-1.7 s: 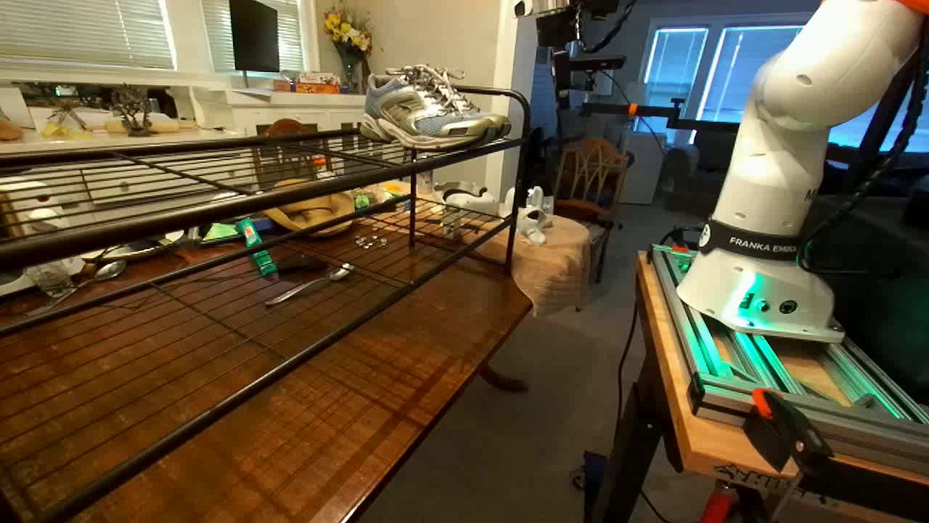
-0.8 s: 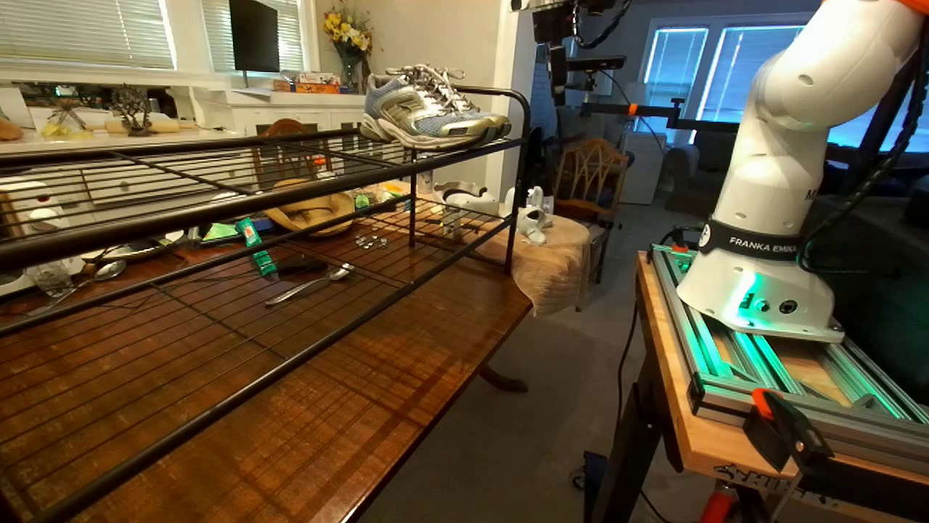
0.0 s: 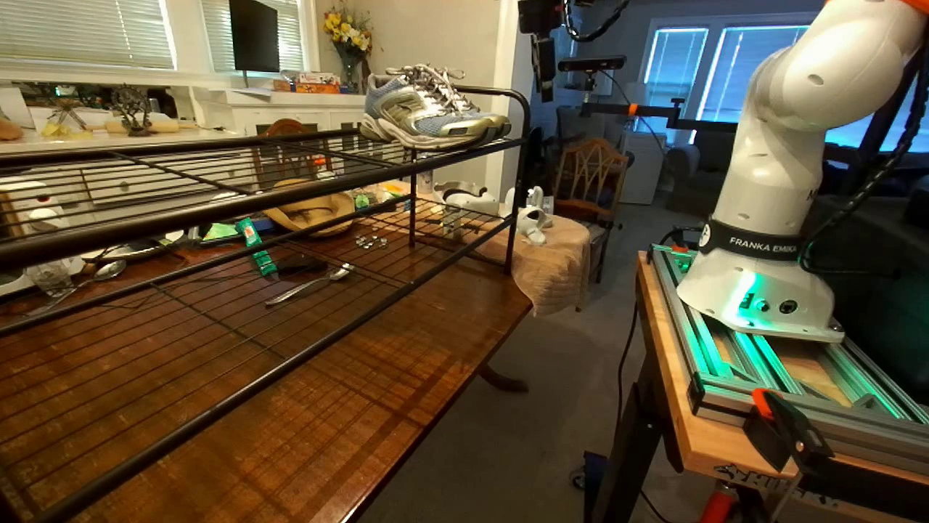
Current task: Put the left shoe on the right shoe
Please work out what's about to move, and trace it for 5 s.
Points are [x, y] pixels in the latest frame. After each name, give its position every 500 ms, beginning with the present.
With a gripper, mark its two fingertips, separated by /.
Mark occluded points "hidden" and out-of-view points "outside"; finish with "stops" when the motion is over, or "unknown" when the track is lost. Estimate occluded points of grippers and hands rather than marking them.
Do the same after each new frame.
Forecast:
gripper: [541, 91]/[547, 101] [531, 87]/[538, 97] [530, 86]/[537, 95] [503, 78]/[508, 90] [485, 79]/[486, 87] [478, 90]/[473, 94] [460, 94]/[448, 97] [454, 101]/[440, 107] [451, 108]/[439, 118] [449, 113]/[434, 125] [445, 116]/[432, 126]

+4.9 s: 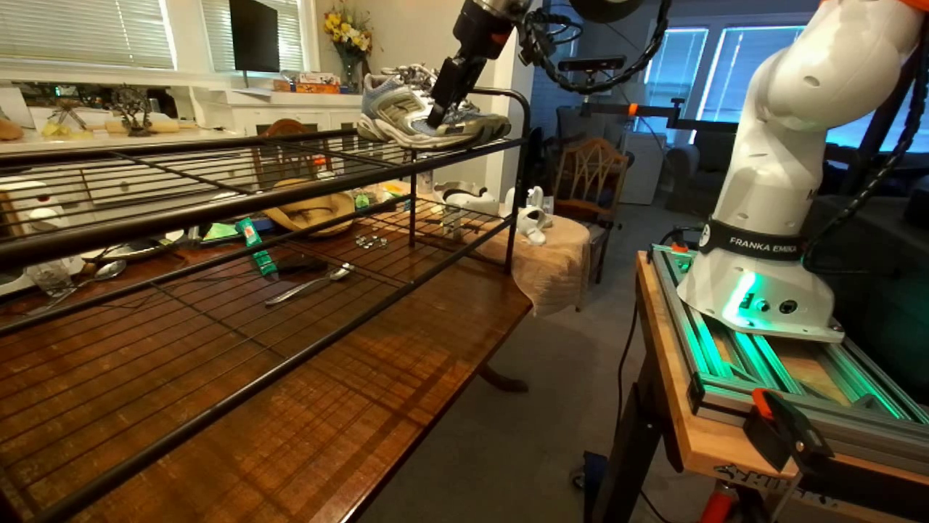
blue and white sneaker: [411, 113] [411, 111] [411, 109] [409, 103] [411, 94] [410, 86] [409, 80] [412, 92] [409, 111] stops
gripper: [446, 116]/[433, 126] [444, 116]/[432, 125] [443, 113]/[431, 120] [439, 105]/[429, 111] [436, 87]/[426, 92] [433, 72]/[424, 76] [432, 62]/[423, 64] [437, 77]/[431, 81] [446, 113]/[442, 120] [439, 103]/[430, 112] [420, 102]/[406, 110]

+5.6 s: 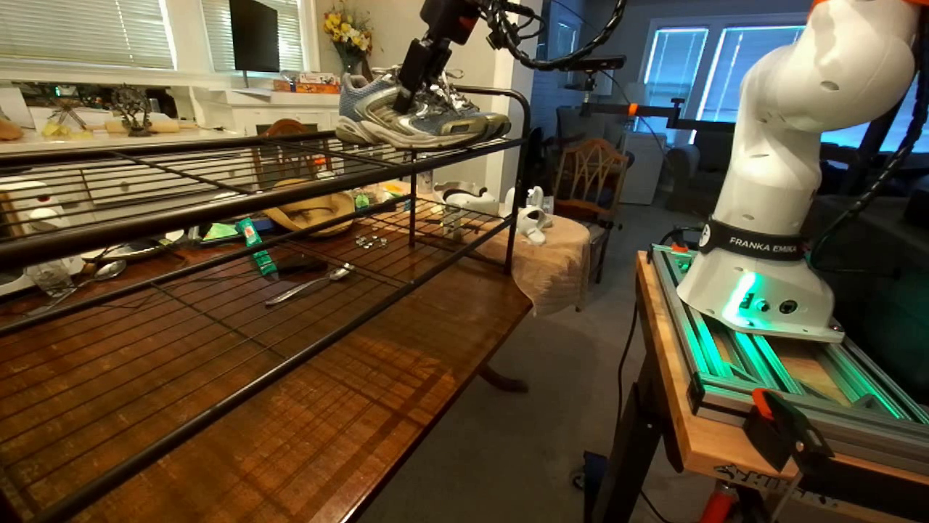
blue and white sneaker: [404, 116] [405, 97] [407, 77] [413, 62] [422, 48] [431, 38] [437, 42] [442, 46] [445, 49] stops
gripper: [410, 106]/[399, 112] [413, 105]/[402, 108] [413, 81]/[403, 81] [415, 46]/[405, 44] [425, 32]/[414, 30] [436, 30]/[425, 28] [448, 38]/[437, 38] [449, 39]/[439, 40] [455, 41]/[441, 43] stops

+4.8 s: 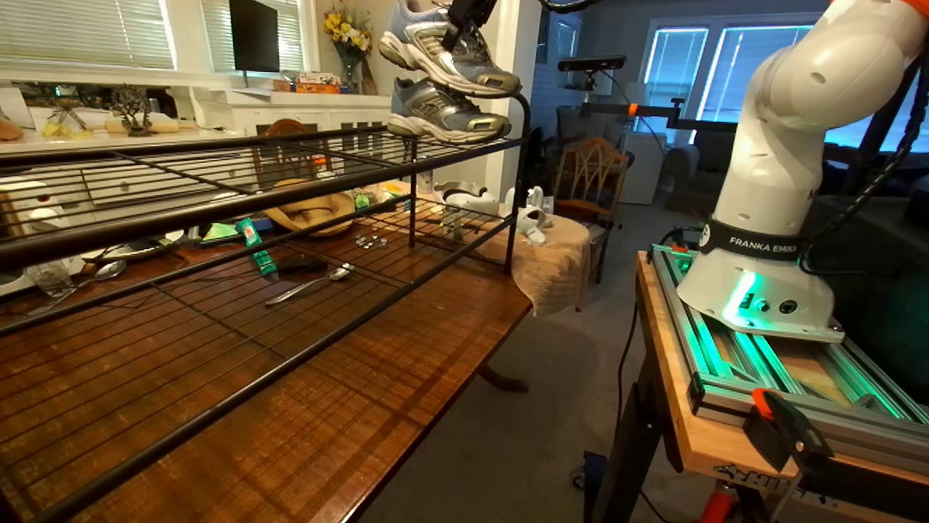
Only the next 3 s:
gripper: [462, 44]/[447, 49] [462, 41]/[447, 45] [463, 40]/[448, 44] [462, 38]/[447, 42] [474, 34]/[459, 37] [496, 23]/[482, 23] [522, 17]/[510, 16]

